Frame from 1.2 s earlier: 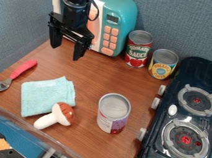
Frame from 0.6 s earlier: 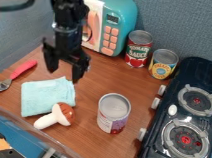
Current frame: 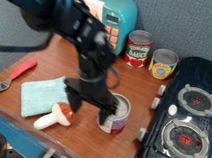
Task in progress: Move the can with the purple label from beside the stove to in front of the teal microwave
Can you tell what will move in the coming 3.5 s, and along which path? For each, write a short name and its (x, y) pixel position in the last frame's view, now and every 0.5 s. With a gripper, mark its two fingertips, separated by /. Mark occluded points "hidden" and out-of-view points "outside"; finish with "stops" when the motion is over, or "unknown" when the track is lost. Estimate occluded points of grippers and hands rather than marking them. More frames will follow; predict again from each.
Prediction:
can with purple label: (114, 113) (114, 112) (113, 107) (111, 100) (98, 83) (84, 66) (69, 57) (63, 54)
black robot gripper: (74, 112)/(101, 124) (91, 127)/(119, 139) (93, 123)/(121, 131) (94, 116)/(121, 121) (84, 99)/(109, 100) (74, 82)/(97, 80) (61, 74)/(82, 71) (55, 63)/(78, 58)

